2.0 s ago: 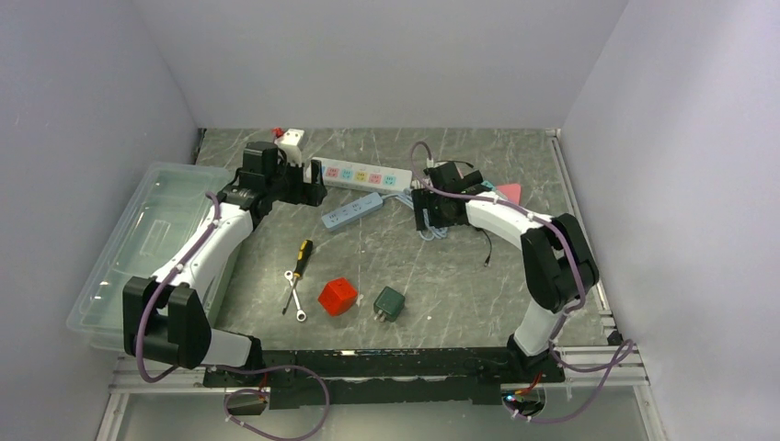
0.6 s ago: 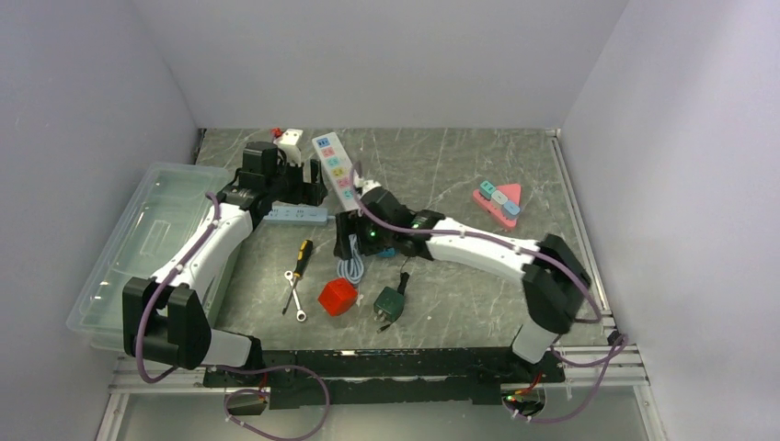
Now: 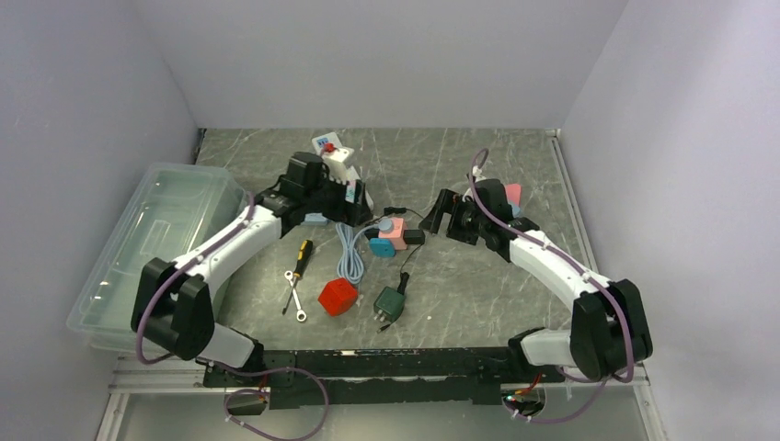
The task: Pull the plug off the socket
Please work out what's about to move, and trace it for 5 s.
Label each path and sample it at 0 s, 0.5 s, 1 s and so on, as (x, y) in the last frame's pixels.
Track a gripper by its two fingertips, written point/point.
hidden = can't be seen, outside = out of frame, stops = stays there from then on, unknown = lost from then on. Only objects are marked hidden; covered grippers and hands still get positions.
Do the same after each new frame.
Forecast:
blue plug: (383, 247) (383, 247) (381, 249) (375, 248) (371, 247) (371, 245) (370, 245) (369, 244) (367, 243) (368, 245) (373, 251)
robot's left gripper: (347, 206)/(372, 215) (365, 234)/(388, 238) (369, 240)/(392, 244) (365, 238)/(389, 243) (365, 237)/(389, 242) (364, 233)/(388, 237) (365, 232)/(388, 235) (364, 228)/(388, 232) (367, 228)/(389, 234) (363, 234)/(386, 240) (371, 249)/(391, 255)
robot's right gripper: (420, 225)/(446, 234) (411, 229)/(430, 238) (407, 235)/(425, 243) (393, 247)/(407, 252) (390, 242)/(411, 249) (394, 237)/(415, 236) (390, 246)/(408, 237) (391, 247)/(397, 243) stops

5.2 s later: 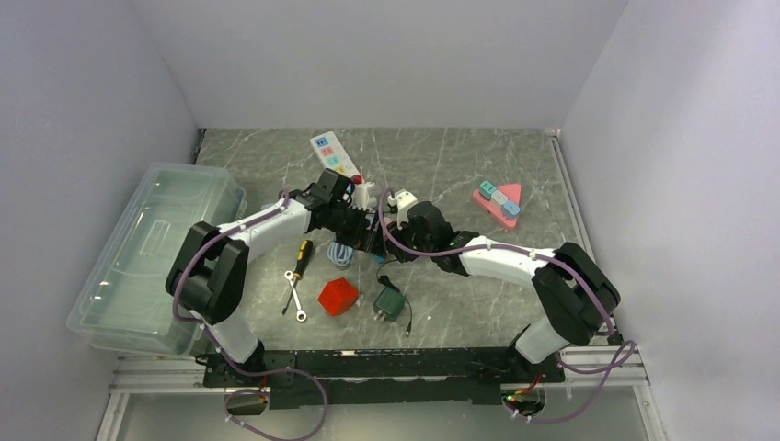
robot's left gripper: (363, 248)/(386, 255) (362, 238)/(386, 242) (367, 237)/(389, 241) (377, 239)/(392, 244) stops

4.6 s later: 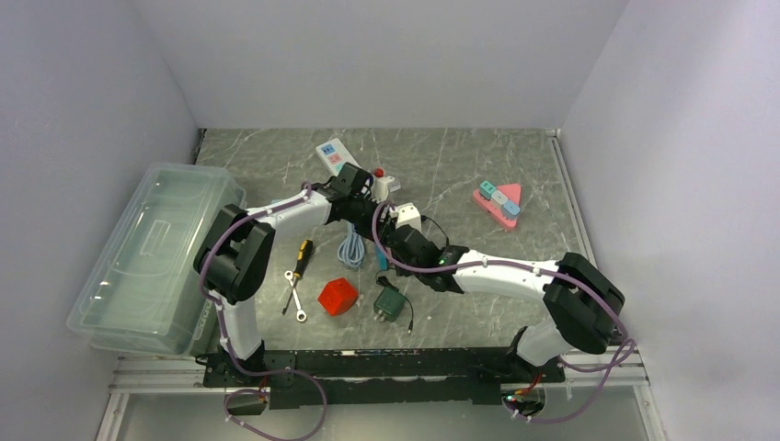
robot's left gripper: (382, 240)/(396, 246) (383, 239)/(398, 245) (381, 240)/(396, 247) (384, 238)/(398, 245) (383, 238)/(397, 245) (383, 237)/(397, 244) (369, 234)/(392, 245) (361, 232)/(385, 245) (364, 244)/(387, 255) (367, 256)/(381, 263) (356, 256)/(371, 264)
robot's right gripper: (396, 259)/(406, 256) (400, 258)/(408, 255) (396, 261)/(405, 257) (400, 258)/(409, 255) (395, 262)/(404, 259) (404, 261)/(413, 258) (418, 292)/(428, 290) (410, 283)/(441, 279) (412, 273)/(446, 267) (414, 265)/(448, 259) (414, 257)/(448, 251)

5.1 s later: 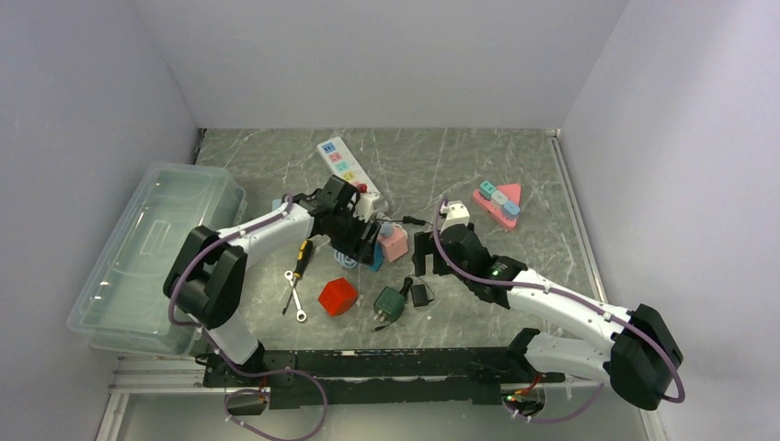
robot's right gripper: (414, 257)/(448, 250) (399, 250)/(430, 238) (388, 243)/(417, 229) (383, 251)/(410, 233) (380, 251)/(405, 234) (381, 246)/(402, 233) stops

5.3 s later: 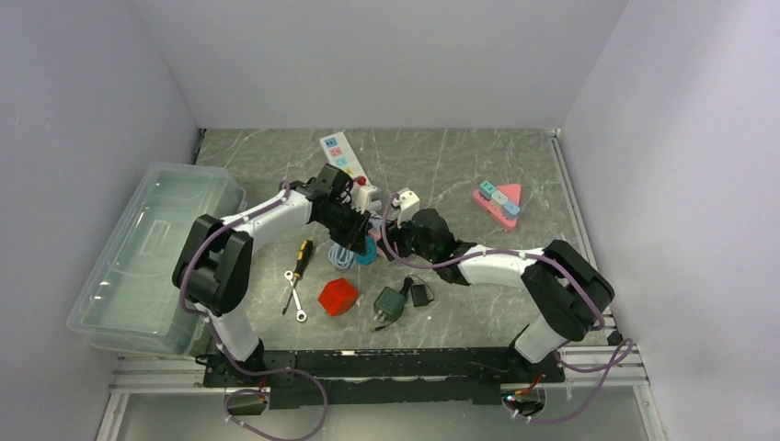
pink cube socket: (383, 241) (382, 241) (381, 241) (382, 238) (383, 238) (384, 238) (385, 238) (390, 240) (397, 240) stops
blue plug: (366, 251) (364, 250) (363, 249) (368, 251) (356, 249) (364, 261) (364, 269) (362, 275) (366, 282) stops
white power strip: (350, 171) (350, 171) (350, 170) (350, 169) (350, 169) (350, 169) (351, 169) (356, 173) (365, 182) stops
coiled light blue cable: (341, 252) (340, 251) (342, 250) (345, 249) (348, 247) (349, 246) (352, 246) (357, 247) (363, 253) stops
robot's left gripper: (360, 250)/(363, 252) (362, 250)/(365, 253) (359, 247)/(362, 250) (363, 252)/(365, 254) (355, 247)/(358, 249) (362, 259)/(365, 260) (359, 269)/(366, 271) (343, 237)/(364, 251) (364, 240)/(381, 257) (372, 246)/(391, 257) (379, 252)/(396, 257)
robot's right gripper: (380, 242)/(397, 231) (378, 241)/(397, 230) (380, 240)/(398, 230) (381, 239)/(400, 230) (383, 238)/(402, 229) (383, 238)/(402, 229) (385, 238)/(403, 229) (389, 239)/(408, 231) stops

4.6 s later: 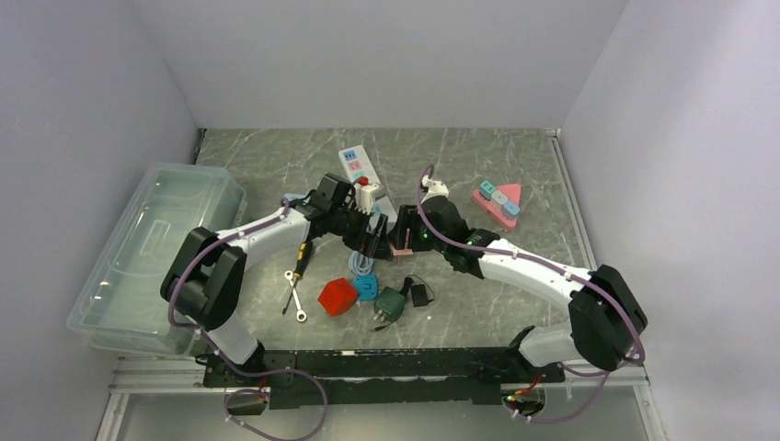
pink cube socket: (400, 242) (401, 241) (401, 245) (403, 247) (400, 244) (393, 236) (387, 228) stops
white power strip: (368, 186) (368, 186) (369, 186) (371, 188) (373, 189) (375, 189) (377, 190) (378, 190) (380, 191) stops
robot's left gripper: (374, 248)/(393, 258) (381, 253)/(397, 257) (386, 253)/(398, 255) (385, 255)/(396, 256) (384, 258)/(396, 259) (372, 246)/(380, 244) (372, 238)/(376, 236) (373, 237)/(376, 235) (375, 240)/(378, 238) (373, 242)/(377, 240) (357, 225)/(375, 234)
robot's right gripper: (389, 236)/(410, 235) (390, 233)/(411, 234) (391, 233)/(412, 238) (392, 238)/(412, 245) (405, 225)/(434, 234) (407, 257)/(431, 246) (400, 256)/(415, 238) (390, 252)/(404, 233) (389, 244)/(399, 230) (389, 241)/(395, 233) (396, 242)/(402, 235)

